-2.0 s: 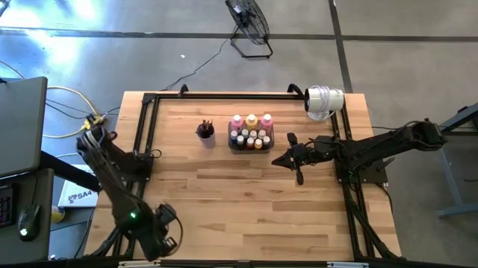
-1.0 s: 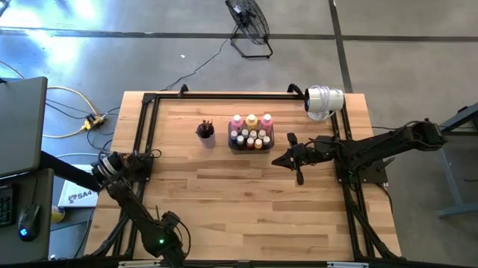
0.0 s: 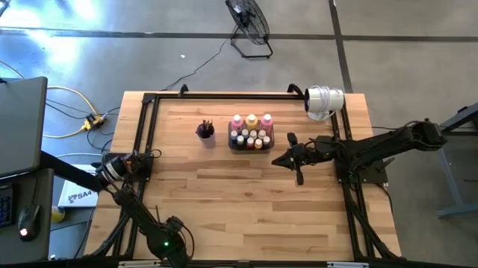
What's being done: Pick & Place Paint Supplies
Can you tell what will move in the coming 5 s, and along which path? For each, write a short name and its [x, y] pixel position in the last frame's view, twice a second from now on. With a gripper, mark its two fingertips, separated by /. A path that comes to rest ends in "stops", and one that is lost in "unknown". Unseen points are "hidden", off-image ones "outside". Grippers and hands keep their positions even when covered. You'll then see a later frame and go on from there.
thin brown paintbrush: [159, 217] [159, 217] [159, 217] [158, 218] [157, 218] hidden hidden hidden hidden [164, 206] [172, 203]
robot's left gripper: [160, 241]/[160, 241] [159, 242]/[159, 242] [157, 236]/[157, 236] [158, 235]/[158, 235] [163, 235]/[163, 235] [183, 217]/[183, 217] [186, 203]/[186, 203] [163, 221]/[163, 221] [152, 231]/[152, 231] [156, 216]/[156, 216] [163, 212]/[163, 212]

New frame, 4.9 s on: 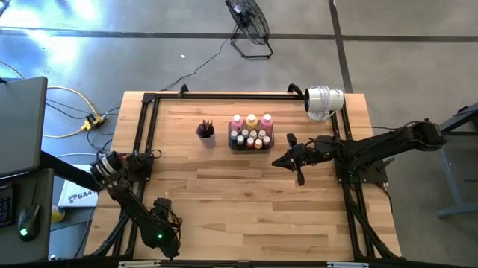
thin brown paintbrush: [170, 204] [180, 201] [208, 192] [232, 188] [251, 186] [267, 184] [270, 181] stops
robot's left gripper: [160, 213]/[160, 213] [174, 205]/[174, 205] [170, 192]/[170, 192] [182, 184]/[182, 184] [183, 183]/[183, 183] [182, 183]/[182, 183] [182, 183]/[182, 183] [185, 184]/[185, 184] stops
robot's right gripper: [271, 164]/[271, 164] [271, 164]/[271, 164] [271, 164]/[271, 164] [266, 177]/[266, 177] [263, 185]/[263, 185] [268, 189]/[268, 189] [271, 191]/[271, 191] [273, 193]/[273, 193] [272, 196]/[272, 196] [266, 195]/[266, 195] [270, 193]/[270, 193]

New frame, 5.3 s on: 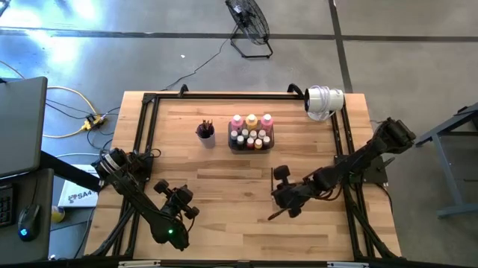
robot's right gripper: [272, 194]/[272, 194] [264, 196]/[264, 196] [259, 197]/[259, 197] [261, 192]/[261, 192] [266, 194]/[266, 194] [272, 198]/[272, 198] [272, 201]/[272, 201] [276, 203]/[270, 200] [275, 201]/[271, 199] [272, 197]/[268, 194] [273, 197]/[270, 195]

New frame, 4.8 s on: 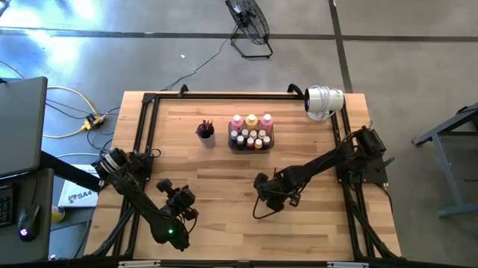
robot's right gripper: [273, 196]/[270, 194] [273, 196]/[271, 195] [273, 198]/[273, 198] [269, 199]/[269, 199] [265, 194]/[265, 194] [252, 199]/[252, 199] [249, 189]/[249, 189] [239, 185]/[238, 185] [240, 181]/[239, 180] [244, 182]/[240, 176] [240, 179]/[237, 173]

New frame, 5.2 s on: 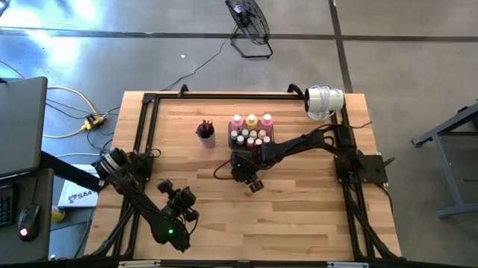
thin brown paintbrush: hidden hidden hidden hidden hidden [258, 167] [255, 169] [252, 171] [249, 173] stops
robot's left gripper: [188, 186]/[188, 186] [188, 186]/[188, 186] [188, 186]/[188, 186] [188, 186]/[188, 186] [189, 186]/[189, 186] [197, 173]/[197, 173] [196, 174]/[196, 174] [226, 173]/[226, 173] [238, 166]/[238, 172] [246, 165]/[246, 179] [251, 170]/[250, 180]
robot's right gripper: [242, 181]/[239, 175] [246, 179]/[245, 176] [246, 178]/[246, 178] [245, 172]/[245, 172] [249, 163]/[249, 163] [258, 163]/[258, 163] [256, 165]/[256, 165] [253, 168]/[253, 168] [248, 172]/[248, 172] stops

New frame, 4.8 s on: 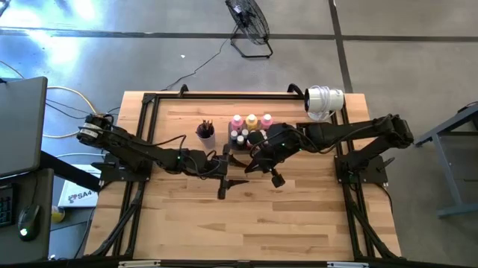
thin brown paintbrush: [247, 173] [246, 176] [247, 176] [235, 157] [215, 134] [207, 125] [207, 127] stops
robot's left gripper: [250, 168]/[249, 181] [251, 173]/[251, 178] [251, 176]/[251, 177] [239, 155]/[239, 155] [219, 130]/[219, 131] [207, 119]/[207, 119] [204, 123]/[205, 124] [202, 123]/[205, 127] [202, 123]/[205, 127] [198, 135]/[198, 135] [185, 134]/[185, 134]
robot's right gripper: [246, 172]/[246, 172] [246, 171]/[246, 171] [243, 165]/[243, 165] [266, 163]/[265, 162] [275, 169]/[275, 169] [280, 169]/[280, 169] [279, 168]/[279, 168] [279, 167]/[279, 167] [283, 165]/[283, 165] [297, 155]/[297, 155] [308, 149]/[308, 148]

